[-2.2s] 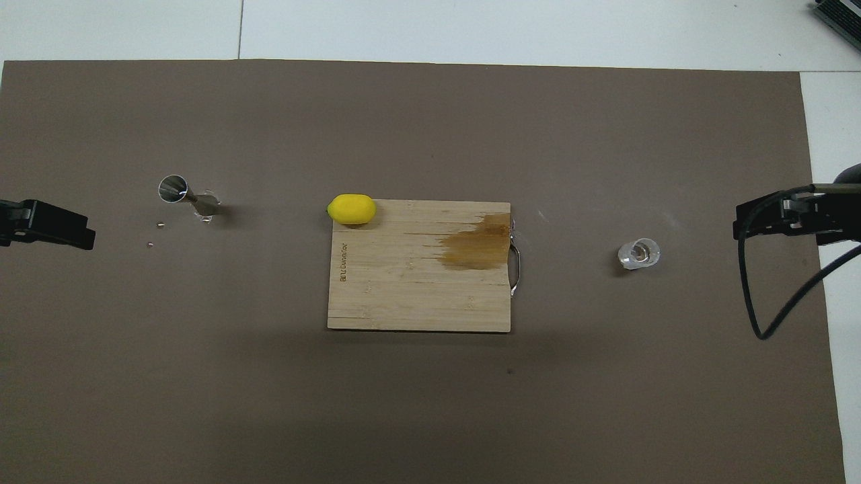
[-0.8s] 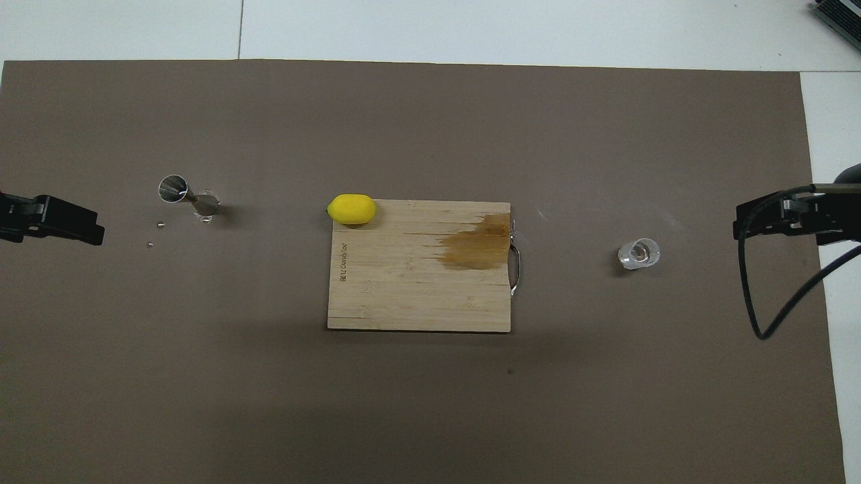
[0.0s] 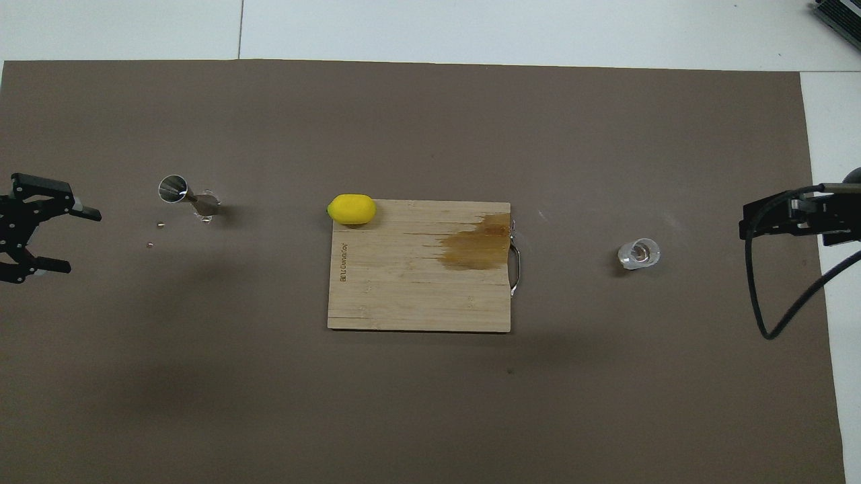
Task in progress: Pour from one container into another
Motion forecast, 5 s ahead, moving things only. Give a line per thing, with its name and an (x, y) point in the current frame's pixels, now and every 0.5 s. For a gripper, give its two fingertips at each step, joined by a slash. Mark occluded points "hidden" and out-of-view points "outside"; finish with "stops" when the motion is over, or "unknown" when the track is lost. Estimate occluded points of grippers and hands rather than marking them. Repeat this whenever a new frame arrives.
steel jigger: (188, 196) (188, 196) (188, 196) (188, 196) (188, 196) (188, 196) (188, 196) (188, 194) (211, 183) (283, 179) (387, 199)
robot's left gripper: (94, 215)/(67, 264) (91, 180)/(108, 235) (110, 186)/(137, 228) (133, 176)/(164, 212) (144, 171)/(176, 202) (155, 170)/(184, 197) (161, 175)/(185, 198) (166, 176)/(184, 194) (190, 166)/(206, 186) (286, 154)/(300, 180) (418, 192)/(432, 219)
robot's right gripper: (823, 239)/(745, 233) (823, 239)/(745, 233) (823, 239)/(745, 233) (823, 239)/(745, 233) (823, 239)/(745, 233) (823, 239)/(745, 233) (822, 239)/(744, 233) (825, 237)/(747, 231) (825, 237)/(747, 230) (827, 224)/(749, 214) (781, 232)/(723, 189)

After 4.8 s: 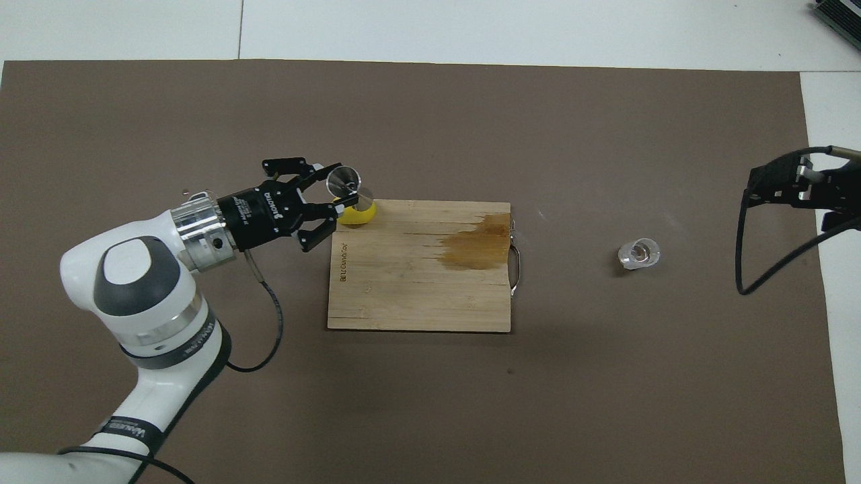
steel jigger: (350, 188) (462, 220) (469, 219) (477, 231) stops
clear shot glass: (639, 254) (639, 254) (639, 254) (639, 254) (639, 254) (639, 254) (638, 253) (640, 251) (620, 238) (596, 226) (538, 217)
robot's left gripper: (380, 176)/(395, 203) (460, 204)/(473, 230) (466, 202)/(479, 228) (474, 215)/(486, 240) (474, 217)/(486, 242) (462, 208)/(484, 254) (465, 205)/(488, 253) (423, 176)/(449, 229) (329, 128)/(342, 188) (273, 91)/(257, 147) (202, 114)/(156, 151)
robot's right gripper: (807, 228)/(738, 196) (746, 230)/(707, 179) (709, 256)/(692, 207) (676, 274)/(667, 227) (651, 276)/(645, 231) (637, 276)/(633, 231) (632, 270)/(629, 239) (631, 266)/(629, 242) (613, 253)/(612, 228) (579, 237)/(580, 211) (536, 237)/(536, 209)

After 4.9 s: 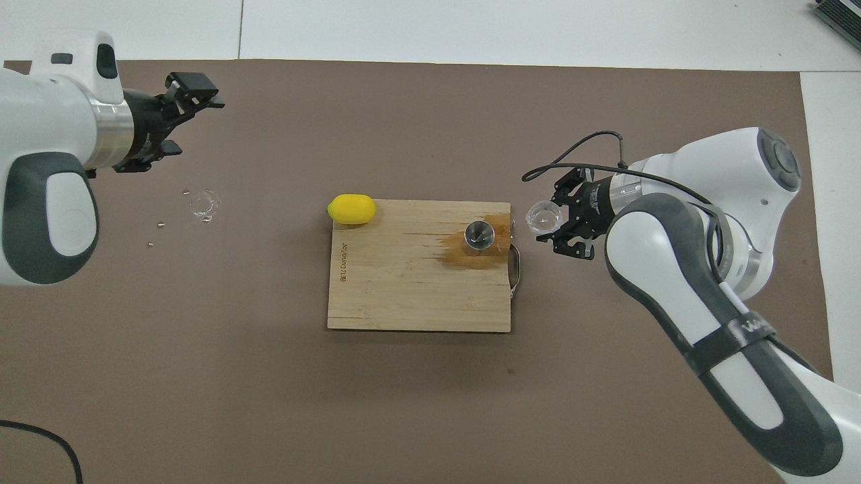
clear shot glass: (543, 216) (513, 219) (502, 227) (499, 230) (497, 230) hidden (487, 231) (489, 229) (496, 225) (516, 217) (561, 216)
robot's left gripper: (213, 101)/(174, 144) (157, 178)/(93, 186) (122, 219)/(54, 217) (115, 229)/(42, 224) (104, 232)/(30, 228) stops
robot's right gripper: (541, 238)/(542, 211) (517, 238)/(517, 210) (514, 241)/(510, 213) (518, 241)/(511, 213) (520, 236)/(509, 209) (520, 238)/(507, 212) (515, 238)/(503, 211) (508, 238)/(497, 210) (512, 236)/(503, 208) (528, 230)/(524, 202) (594, 238)/(592, 212)

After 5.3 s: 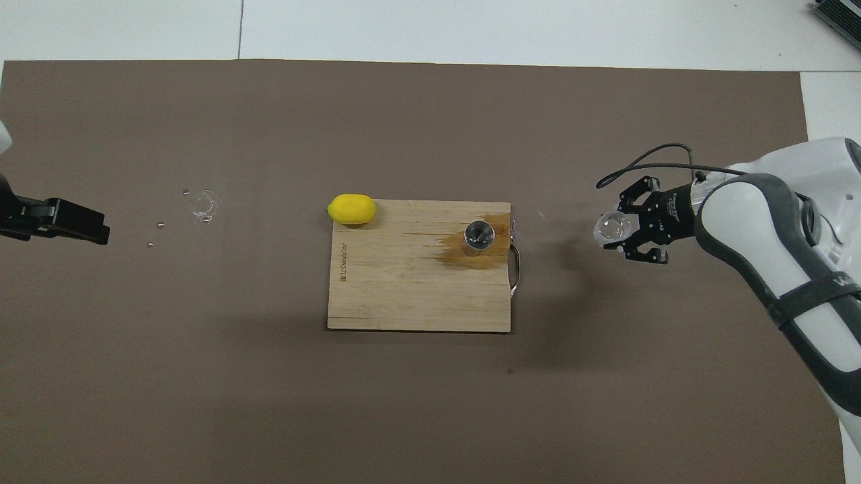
clear shot glass: (613, 229) (633, 243) (647, 255) stops
robot's right gripper: (616, 253)/(614, 227) (638, 267)/(634, 242) (645, 274)/(640, 238) (682, 274)/(679, 227) (682, 269)/(663, 222) (672, 258)/(621, 238) (787, 232)/(718, 215) (829, 235)/(752, 220) (810, 248)/(735, 234) (808, 245)/(732, 234) (812, 234)/(736, 224)

